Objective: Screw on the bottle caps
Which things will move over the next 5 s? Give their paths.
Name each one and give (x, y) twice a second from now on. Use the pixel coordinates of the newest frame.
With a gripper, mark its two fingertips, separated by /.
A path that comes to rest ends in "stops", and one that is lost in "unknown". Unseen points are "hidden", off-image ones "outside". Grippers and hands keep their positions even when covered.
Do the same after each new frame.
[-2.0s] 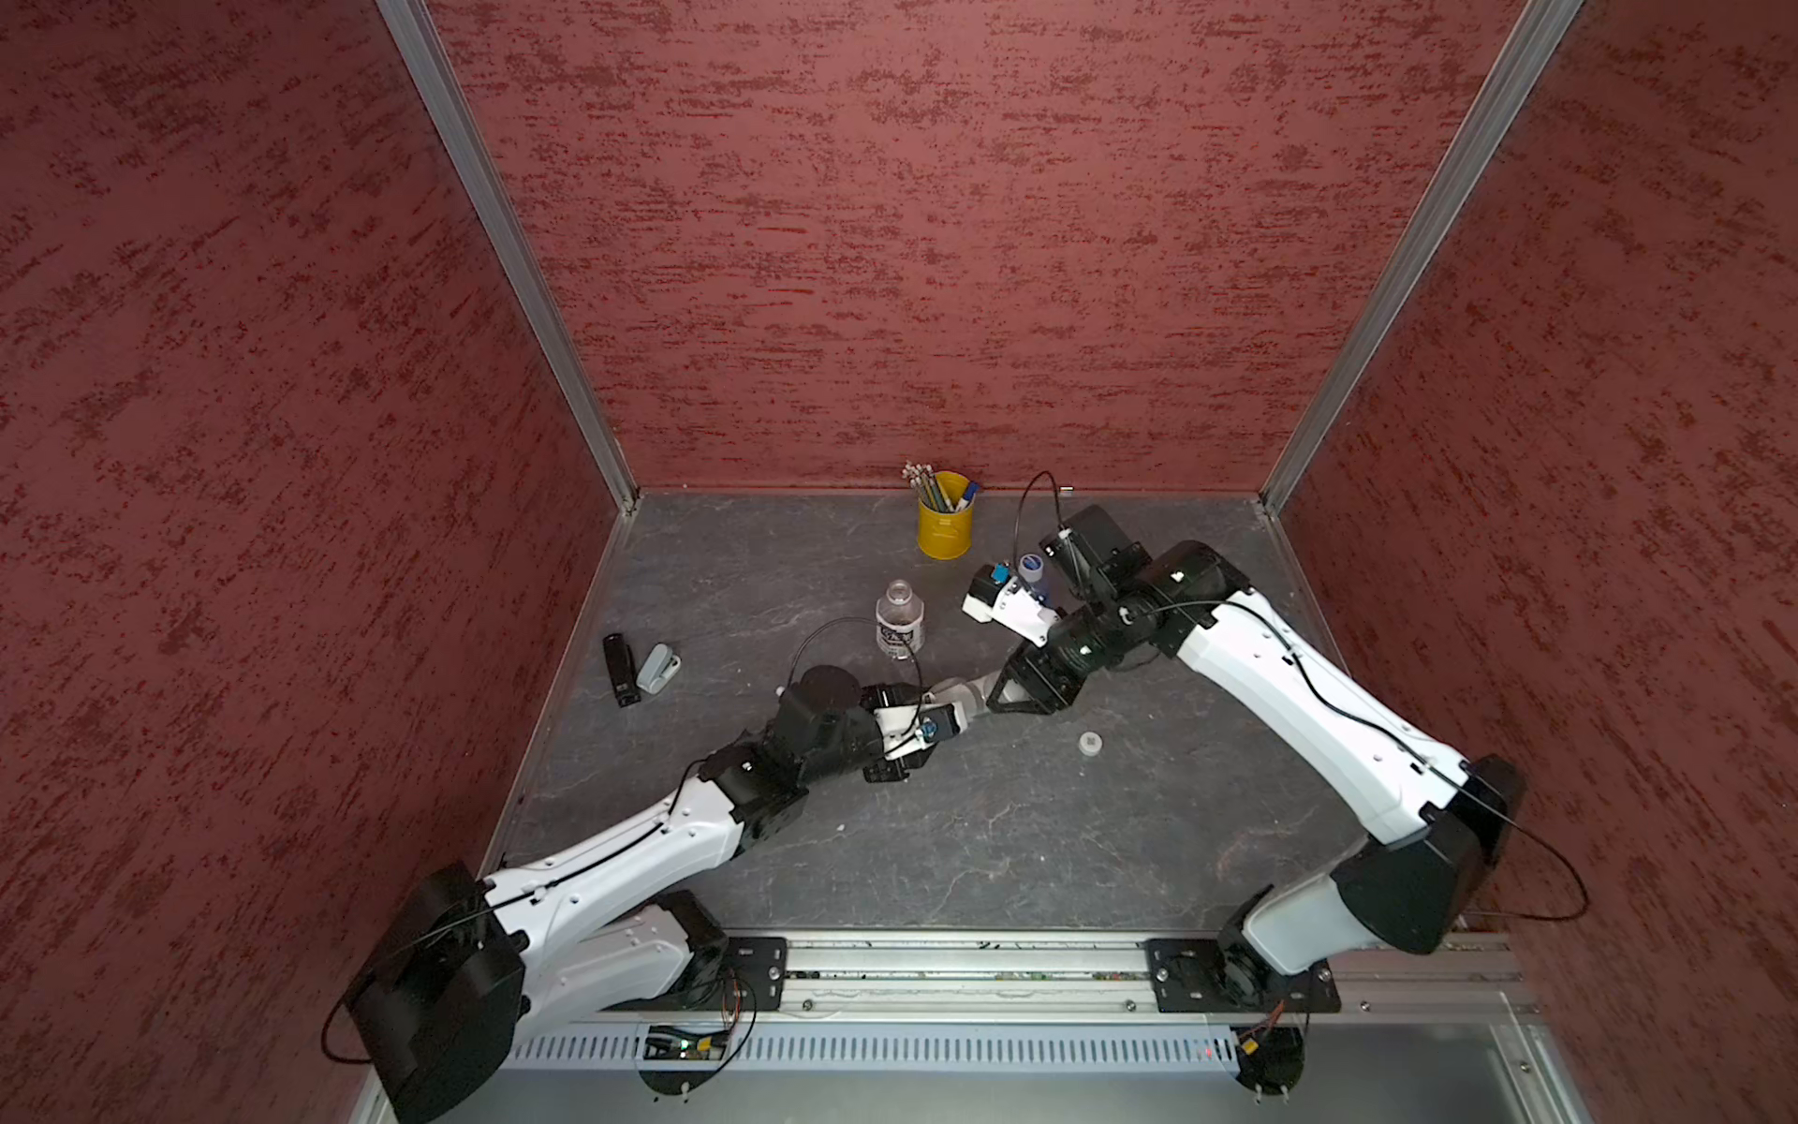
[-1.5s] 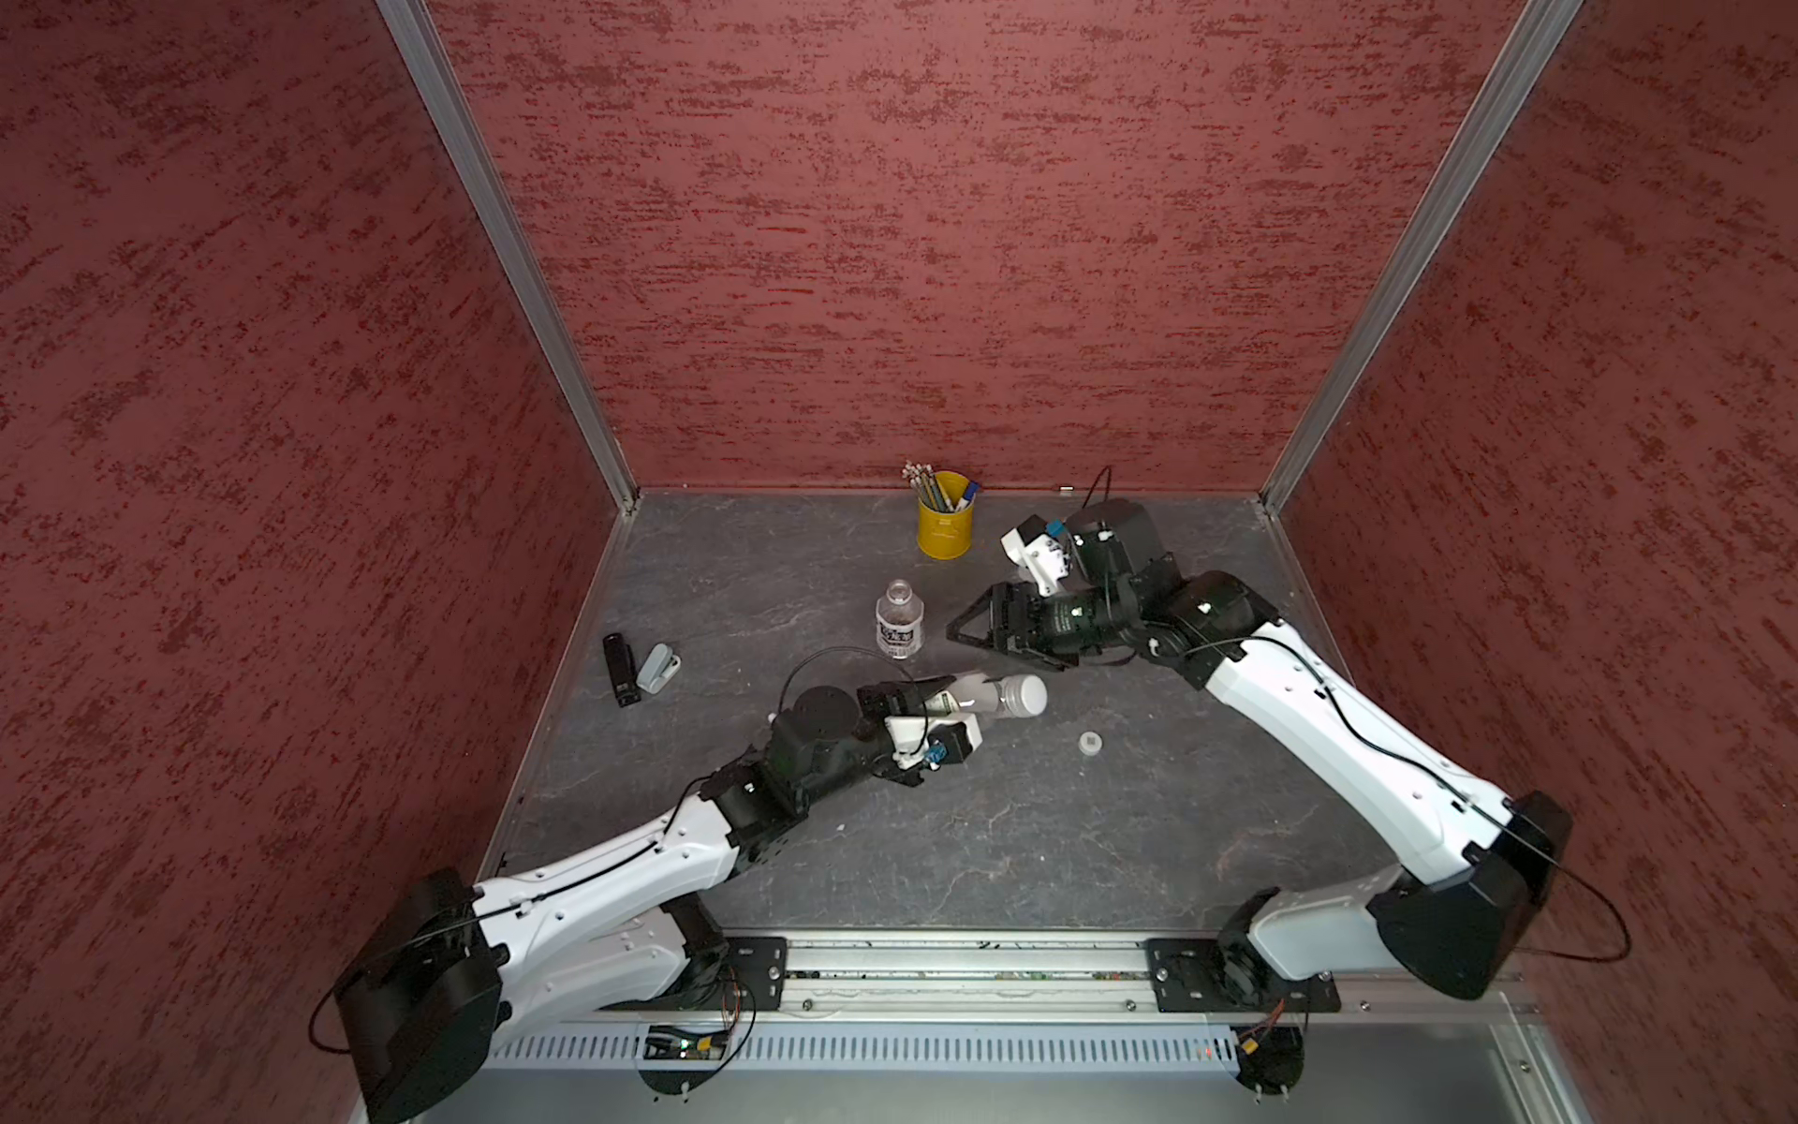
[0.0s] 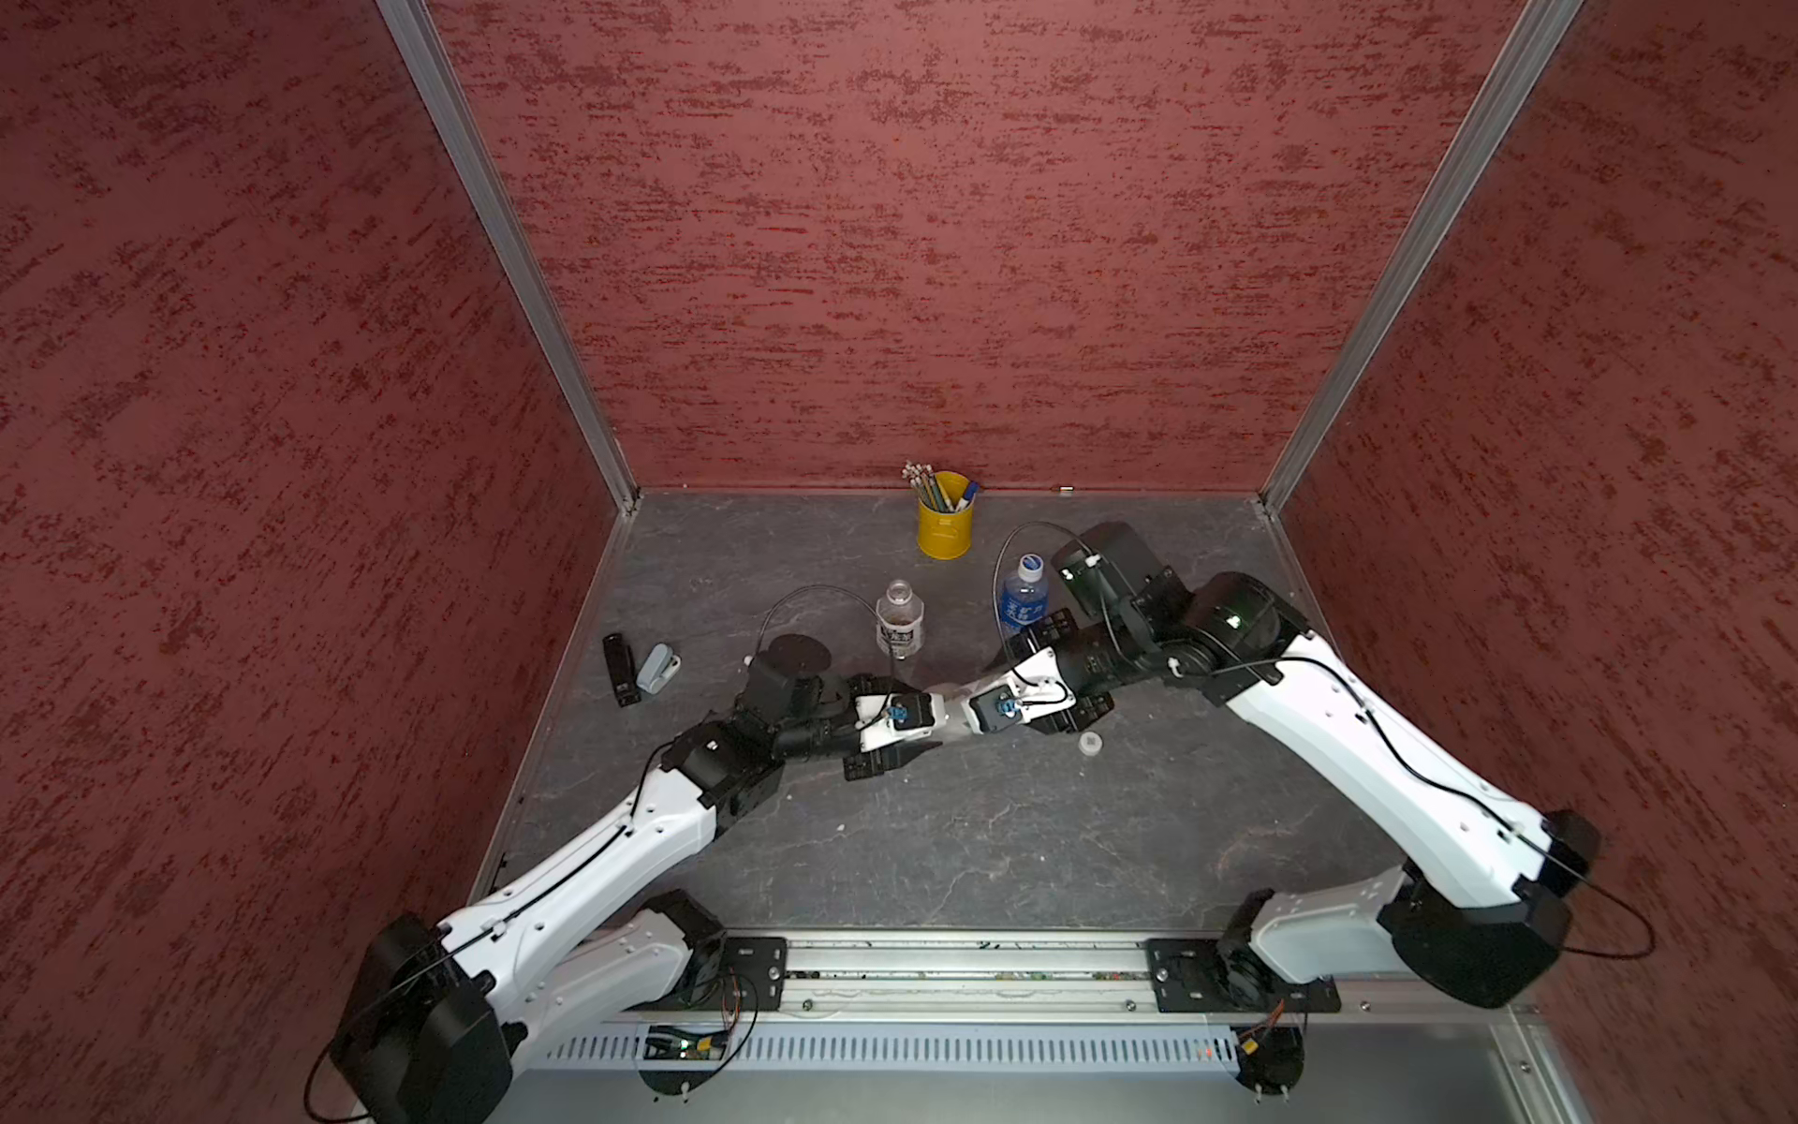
robot's left gripper: (933, 699)/(939, 740) (926, 697)/(934, 738) (913, 699)/(922, 737) (929, 696)/(937, 734) (915, 679)/(924, 719) (923, 696)/(929, 737) (924, 700)/(930, 741) (916, 702)/(924, 742) (904, 661)/(917, 696) (911, 672)/(921, 710) (920, 689)/(926, 729)
robot's right gripper: (1008, 714)/(988, 672) (1000, 713)/(991, 677) (972, 709)/(993, 706) (975, 630)/(1005, 665) (1026, 703)/(1046, 627) (1019, 729)/(992, 658) (1001, 713)/(982, 681) (996, 727)/(990, 693) (969, 709)/(989, 695) (1027, 742)/(1036, 680) (999, 725)/(984, 661)

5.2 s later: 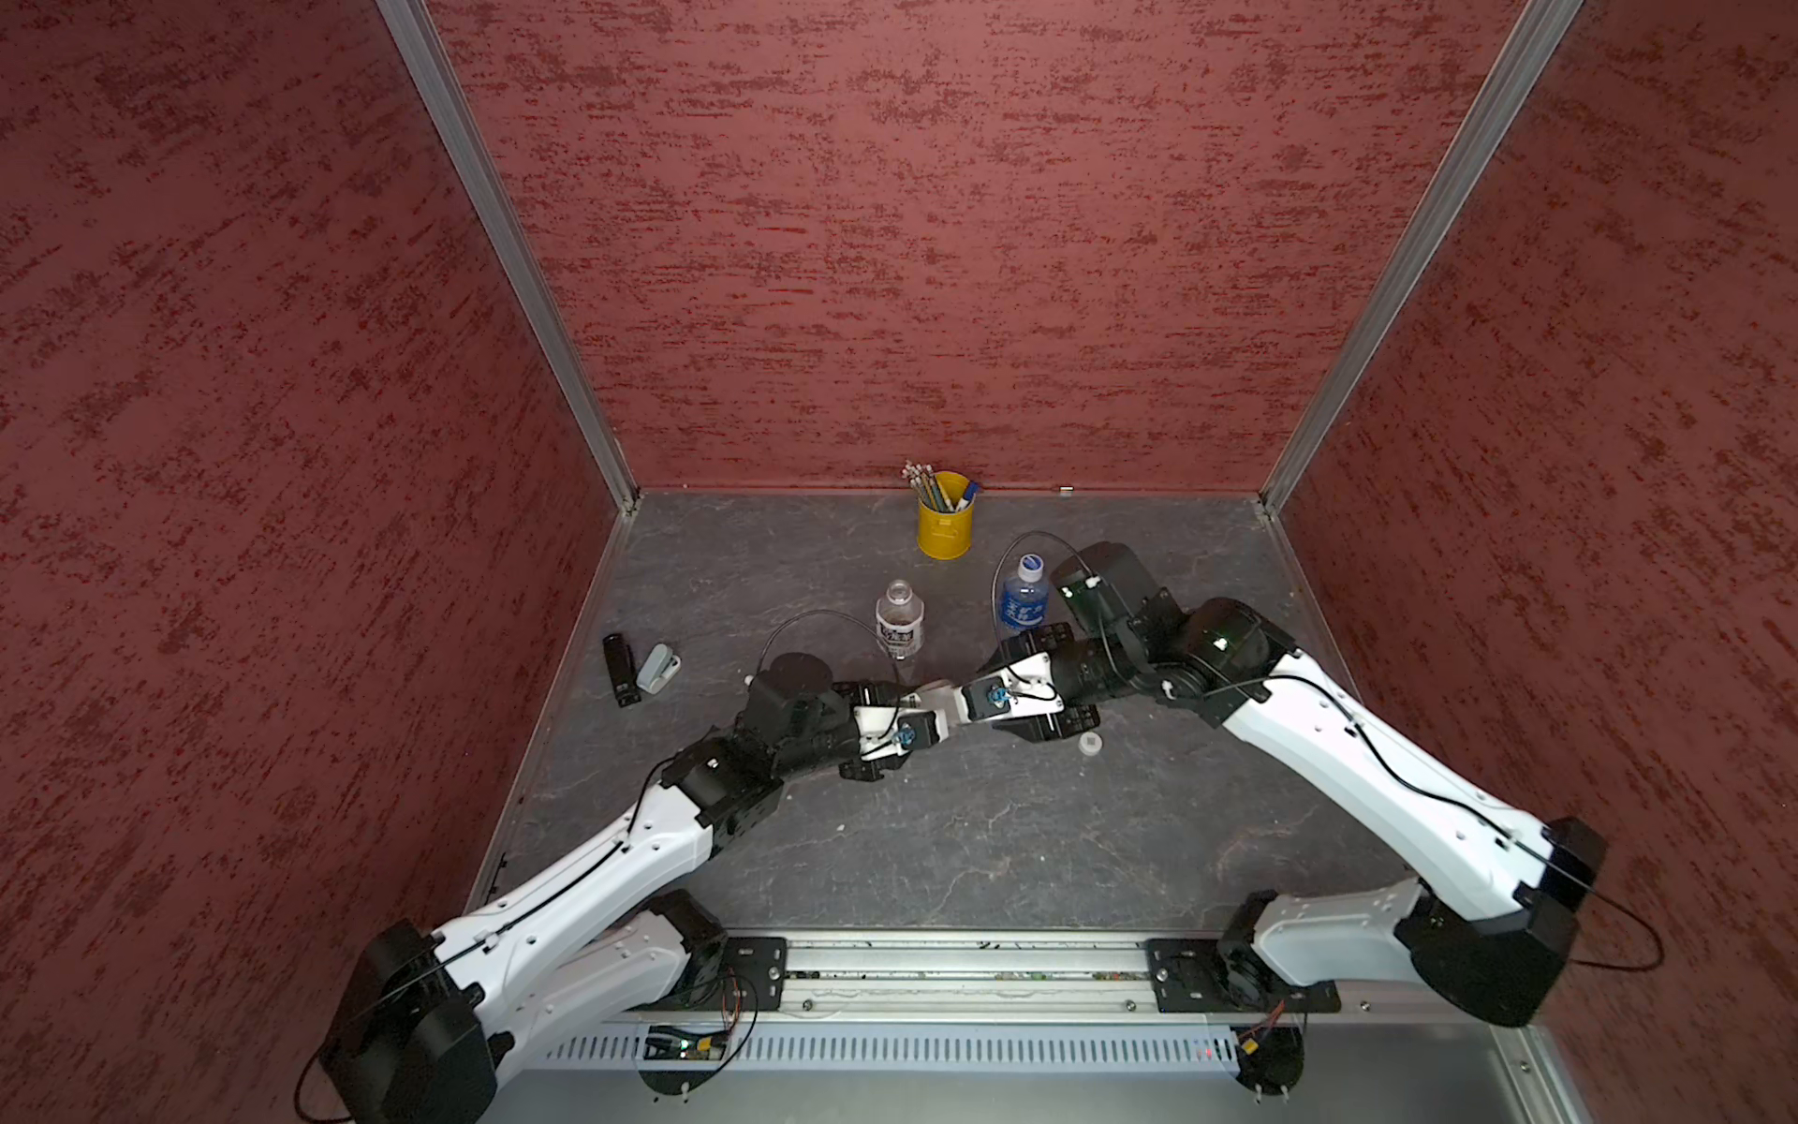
clear unlabeled bottle: (935, 705) (935, 705) (958, 700) (952, 700) (966, 694) (1039, 672) (1074, 636) (1076, 618) stops
large white cap: hidden (986, 700) (1014, 702) (1006, 686) (1011, 663) hidden hidden hidden hidden hidden (1087, 573)
robot's left gripper: (920, 690)/(927, 730) (918, 691)/(927, 730) (933, 678)/(944, 715) (939, 686)/(955, 724) (948, 691)/(967, 729) (910, 666)/(956, 737) (815, 648)/(878, 675) (818, 653)/(880, 679) (817, 654)/(879, 682) (784, 650)/(848, 664) (775, 656)/(839, 667)
robot's right gripper: (996, 725)/(981, 675) (988, 713)/(982, 678) (960, 666)/(972, 658) (979, 672)/(1006, 637) (969, 677)/(984, 656) (1022, 661)/(1045, 641) (1087, 586)/(1114, 579) (1069, 584)/(1094, 577) (1067, 569)/(1122, 554) (959, 564)/(1012, 526) (880, 596)/(917, 567)

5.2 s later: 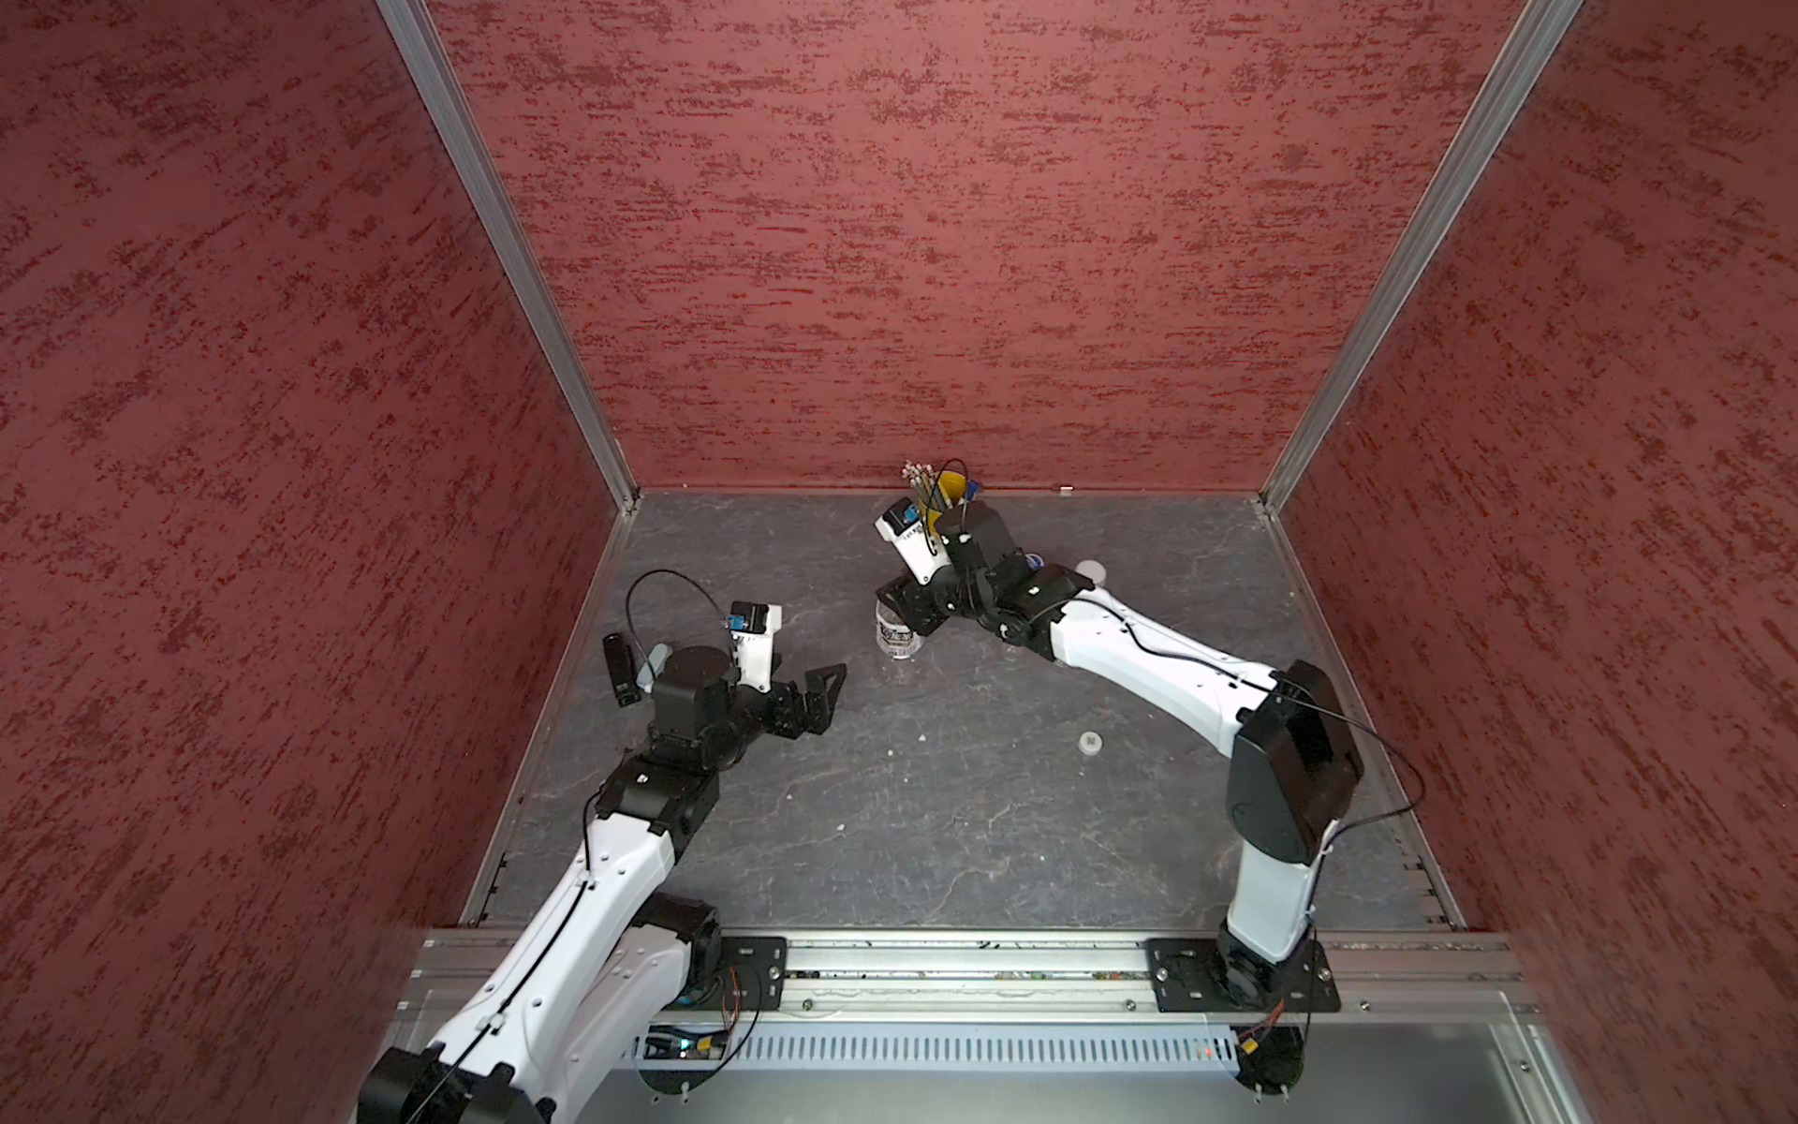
clear bottle with white label: (899, 621) (908, 635) (921, 644) (935, 652) (933, 658) (931, 658) (925, 656) (924, 662) (927, 675) stops
robot's left gripper: (781, 657)/(844, 670) (832, 645)/(885, 683) (895, 627)/(936, 684) (925, 633)/(948, 678) (932, 637)/(958, 692) (935, 643)/(955, 686) (924, 649)/(945, 688) (928, 663)/(948, 705) (931, 679)/(948, 721) stops
robot's right gripper: (880, 593)/(904, 573) (888, 594)/(902, 582) (918, 591)/(932, 578) (925, 607)/(938, 595) (925, 607)/(938, 596) (927, 610)/(939, 599) (1009, 607)/(1071, 584) (1059, 705)/(1124, 712) (1074, 729)/(1110, 741) stops

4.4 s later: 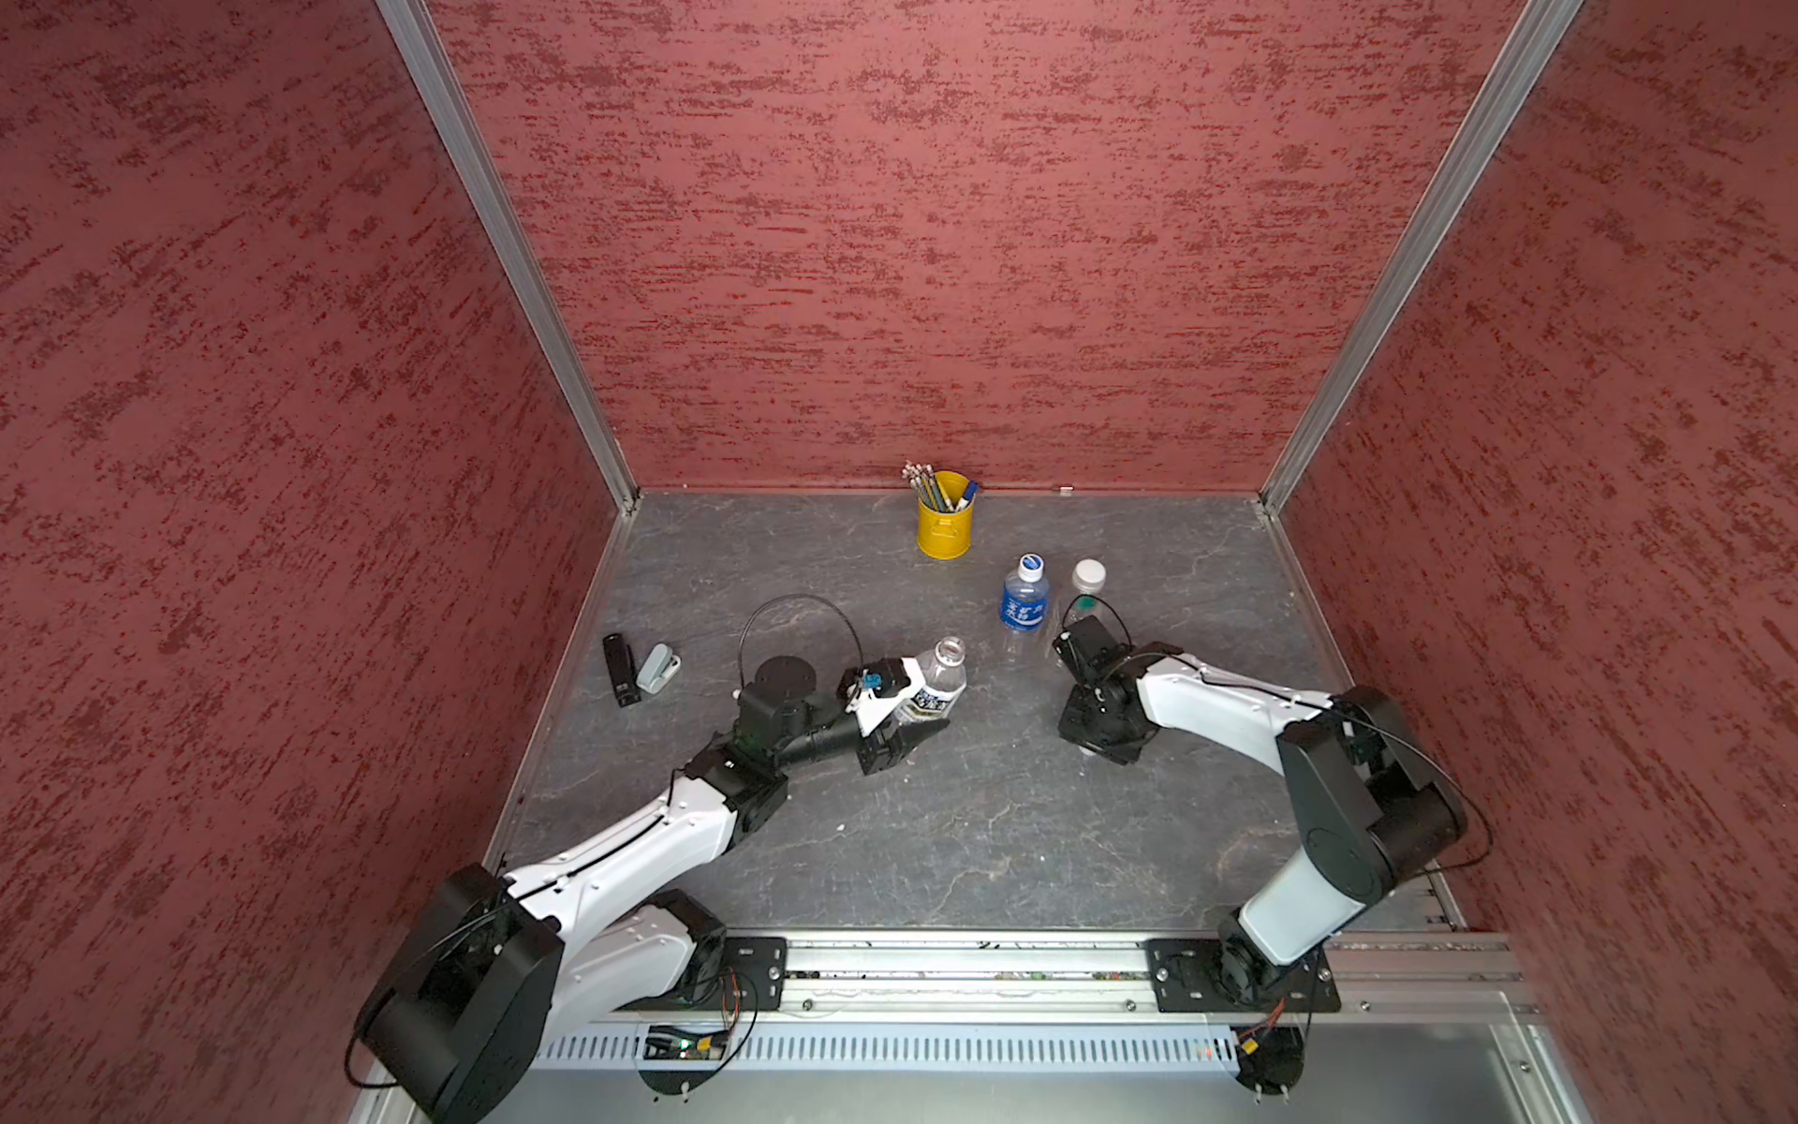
small white cap: (1090, 745) (1090, 745) (1084, 745) (1088, 740) (1093, 733) hidden (989, 677) stops
robot's right gripper: (1076, 734)/(1106, 747) (1080, 736)/(1105, 749) (1076, 732)/(1101, 745) (1081, 737)/(1100, 746) (1077, 699)/(1098, 703) (1024, 664)/(1044, 659) (987, 678)/(1005, 670) stops

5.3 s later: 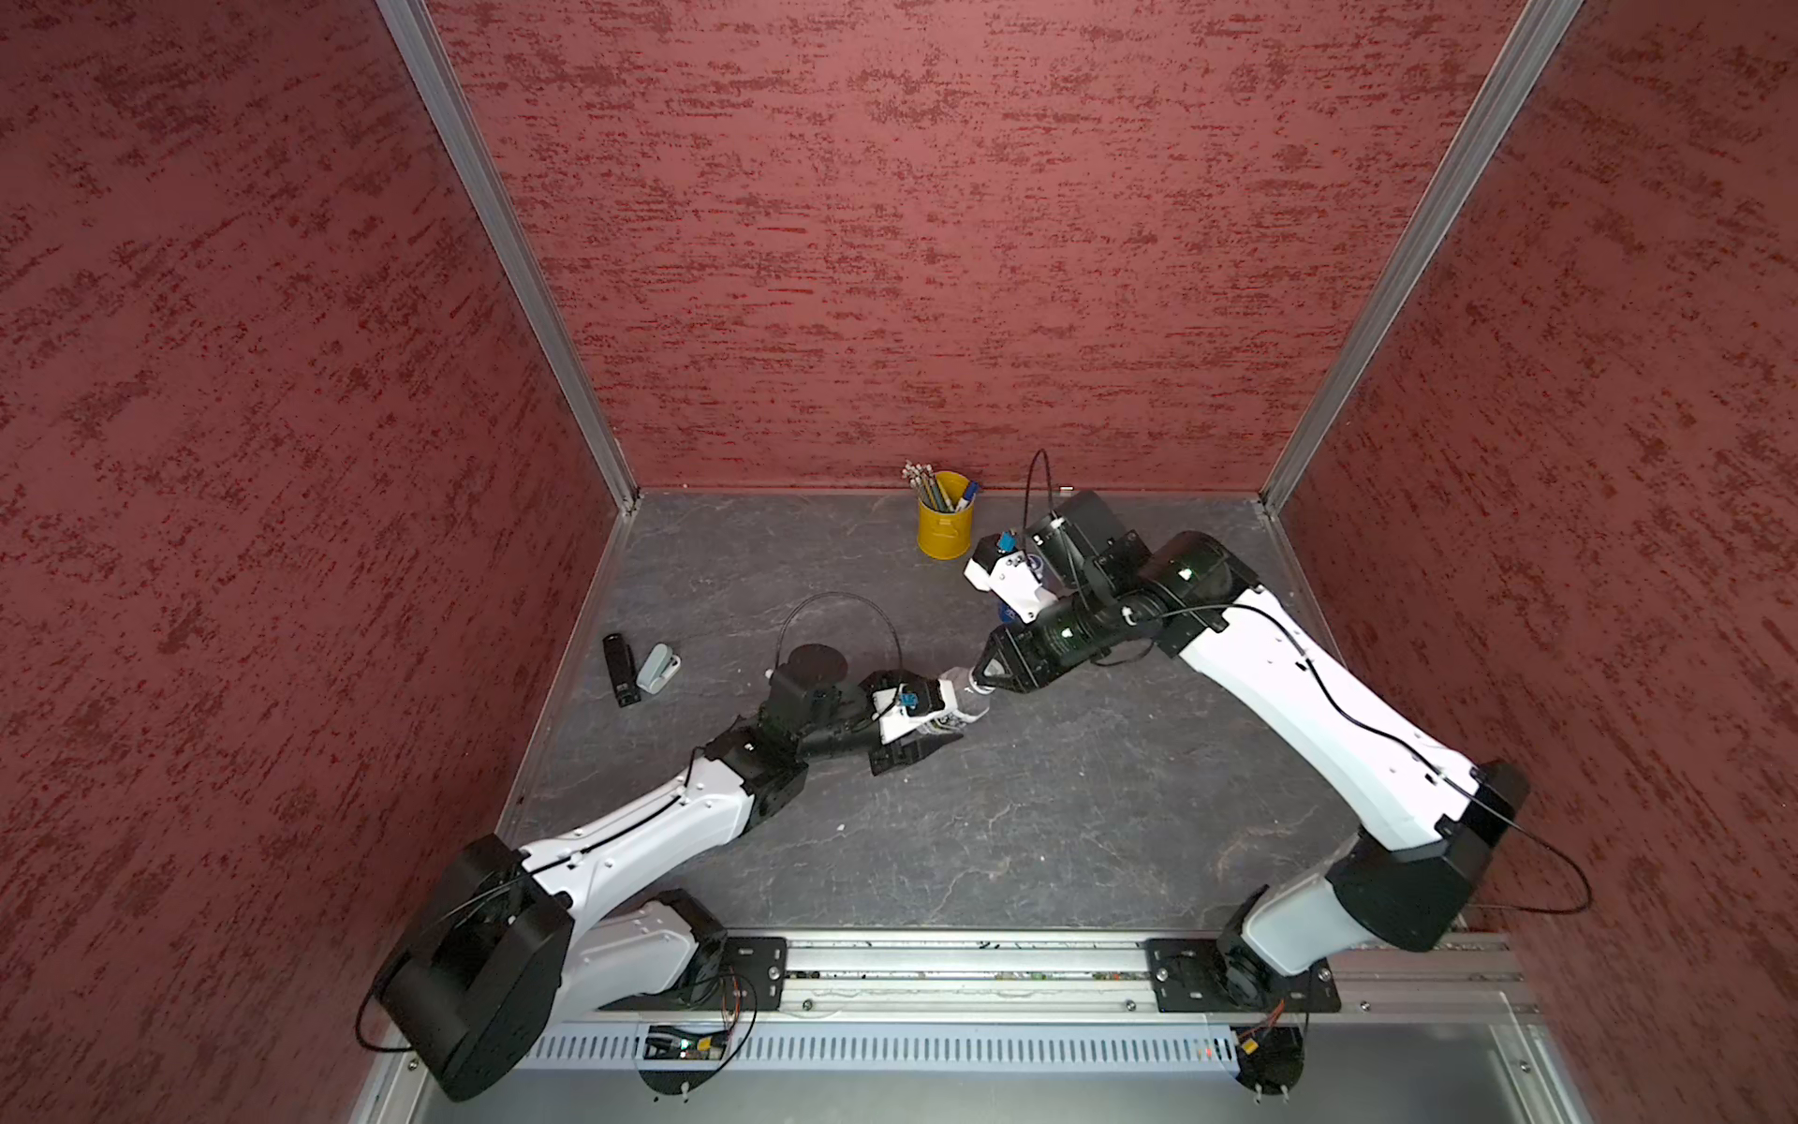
small white cap: (980, 680) (980, 680) (1014, 759) (1087, 877) (1090, 880) (1093, 883) (1094, 885) (1088, 885) (1087, 890) (1058, 836) (1022, 768)
robot's right gripper: (978, 678)/(996, 668) (972, 682)/(991, 670) (959, 685)/(990, 666) (963, 648)/(1017, 619) (1028, 703)/(1083, 684) (1085, 839)/(1129, 843) (1073, 875)/(1109, 882) (1070, 875)/(1102, 883) (1075, 881)/(1098, 886) (1046, 816)/(1069, 816) (1006, 697)/(1029, 691)

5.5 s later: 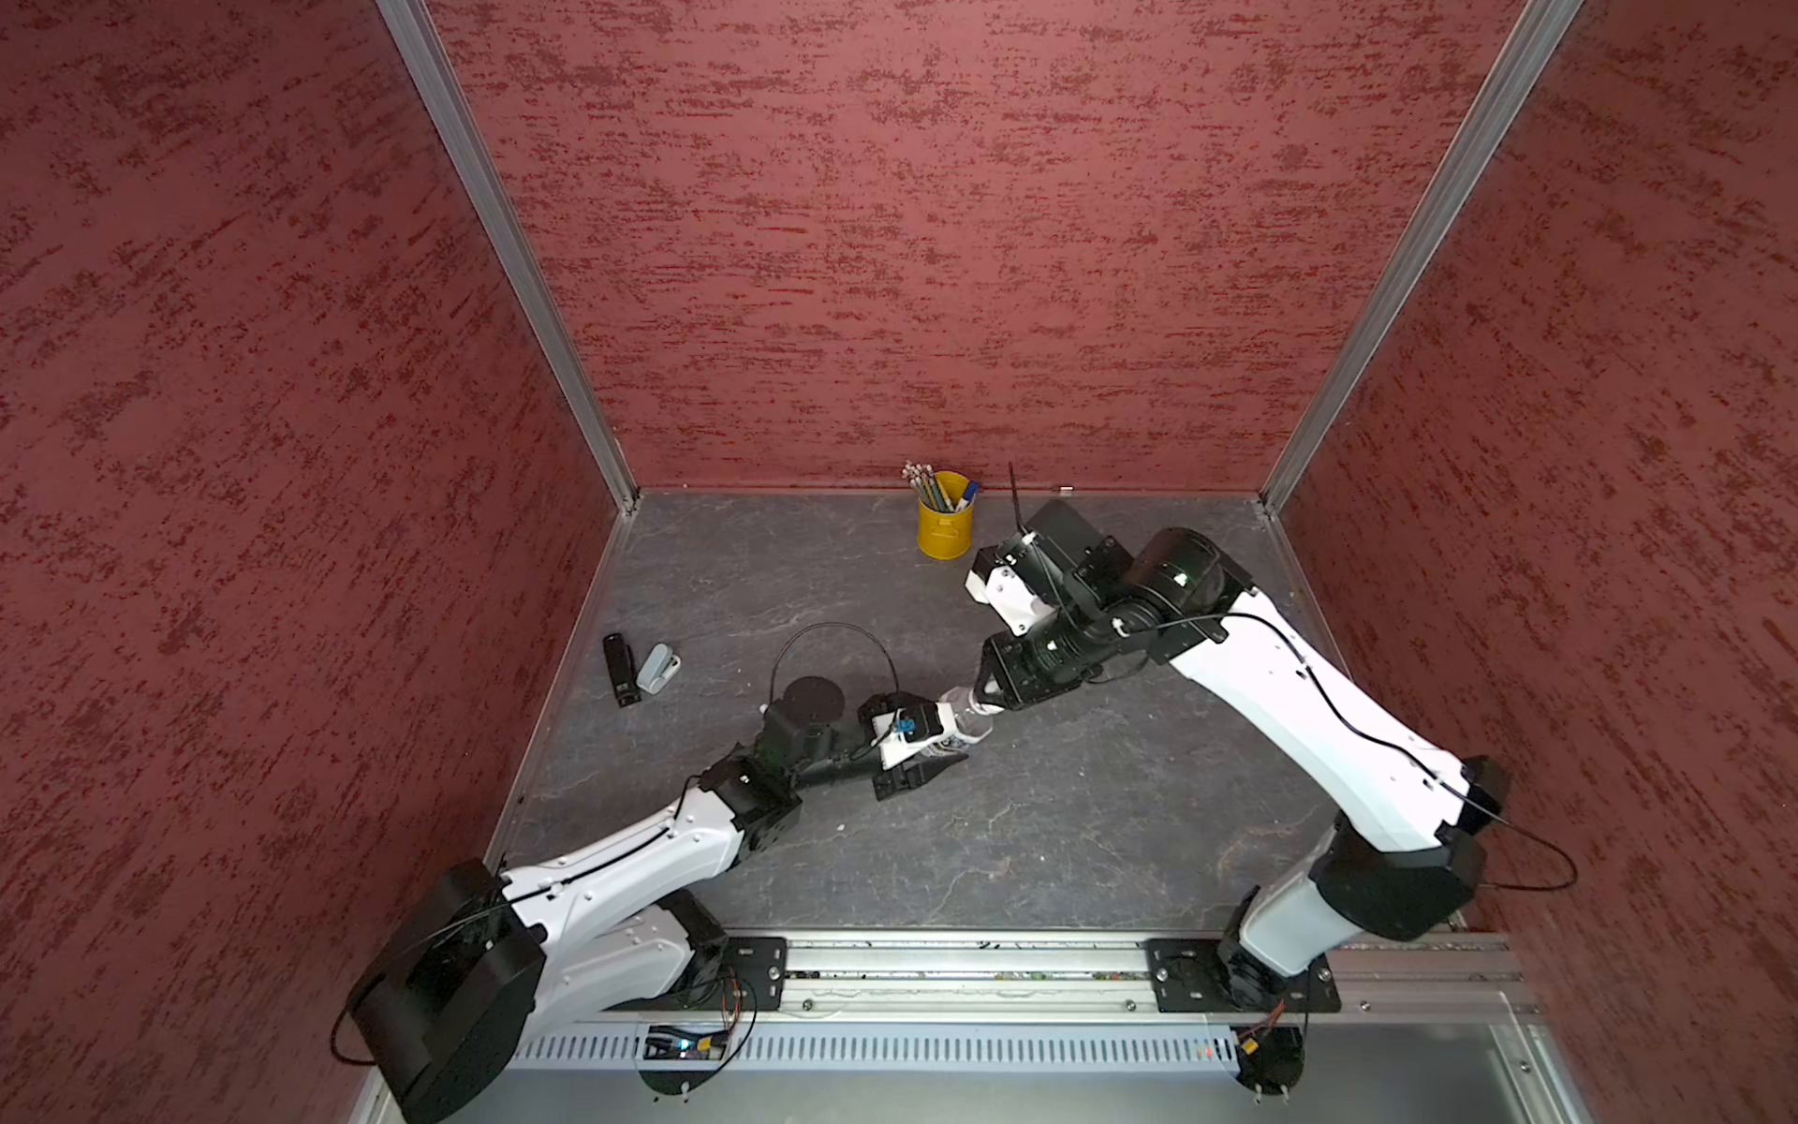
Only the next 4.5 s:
clear bottle with white label: (952, 725) (958, 728) (964, 731) (969, 733) (981, 725) (988, 719) stops
robot's left gripper: (952, 709)/(965, 755) (957, 712)/(969, 759) (960, 715)/(972, 762) (967, 721)/(982, 765) (978, 717)/(996, 758) (984, 713)/(1005, 749) (988, 704)/(1010, 739) stops
robot's right gripper: (982, 692)/(1005, 684) (982, 695)/(1005, 686) (976, 693)/(997, 685) (981, 680)/(1001, 675) (988, 665)/(1009, 660) (992, 650)/(1015, 646) (991, 642)/(1016, 636) (983, 642)/(1010, 635) stops

